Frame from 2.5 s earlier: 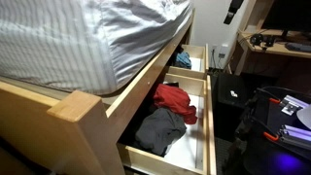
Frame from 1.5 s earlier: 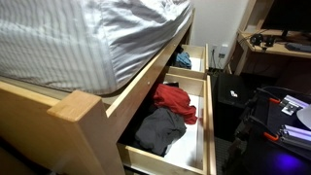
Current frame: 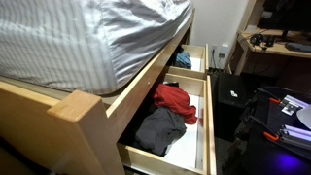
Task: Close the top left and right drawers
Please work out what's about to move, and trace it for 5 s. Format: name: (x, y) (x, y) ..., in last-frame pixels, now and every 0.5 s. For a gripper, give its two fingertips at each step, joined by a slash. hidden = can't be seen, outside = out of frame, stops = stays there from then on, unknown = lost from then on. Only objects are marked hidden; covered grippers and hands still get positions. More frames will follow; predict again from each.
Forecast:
gripper: (269, 25)/(260, 28) (269, 53)/(256, 59) (265, 58)/(250, 64) (266, 75)/(245, 83) (267, 80)/(247, 89) (276, 98)/(252, 108) (273, 101)/(249, 110) (260, 109)/(237, 114) (252, 109)/(229, 111) (249, 113)/(227, 113) (241, 114)/(220, 113)

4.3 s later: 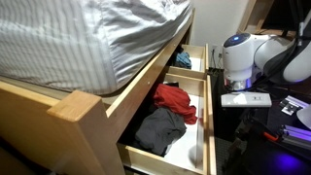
wooden drawer with red and grey clothes: (170, 124) (170, 124) (163, 124) (151, 122) (148, 121) (148, 121) (148, 121) (148, 121) (148, 121) (145, 121) (132, 118)
gripper: (249, 113)/(227, 112) (249, 113)/(226, 113) (230, 116)/(210, 112) (213, 109)/(195, 103) (213, 108)/(196, 101) (207, 109)/(191, 101) (210, 110)/(194, 103) (218, 109)/(200, 105) (206, 114)/(190, 106) (206, 113)/(190, 106) (187, 111)/(173, 102)

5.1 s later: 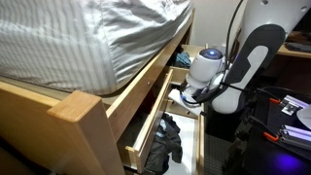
wooden drawer with red and grey clothes: (125, 117) (112, 114) stops
gripper: (187, 112)/(173, 103) (195, 109)/(181, 100) (218, 98)/(205, 89) (225, 89)/(214, 78) (242, 80)/(236, 68) (240, 78)/(235, 66) (250, 66)/(251, 54) (253, 62)/(255, 52) (240, 69)/(241, 60) (225, 75)/(224, 66) (219, 78)/(218, 69)

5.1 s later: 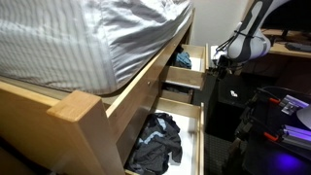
wooden drawer with blue clothes: (187, 66) (187, 66) (187, 66) (187, 66) (187, 66) (187, 66) (183, 65) (181, 65) (179, 65) (177, 64) (176, 64)
gripper: (217, 80)/(216, 71) (223, 78)/(225, 70) (221, 78)/(223, 71) (220, 75)/(223, 68) (220, 75)/(223, 68) (212, 71)/(215, 63) (203, 65)/(205, 58) (202, 66)/(204, 59) (198, 65)/(200, 58) (195, 71)/(196, 65) (194, 72)/(196, 66)

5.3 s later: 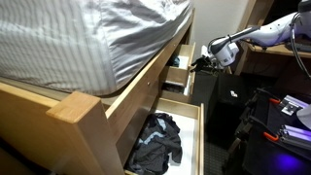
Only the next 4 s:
wooden drawer with blue clothes: (175, 64) (168, 63) (162, 62) stops
gripper: (190, 72)/(191, 65) (184, 65)/(183, 60) (184, 65)/(183, 60) (181, 65)/(182, 61) (179, 67)/(180, 63) (177, 68)/(177, 65) (175, 69)/(175, 65) stops

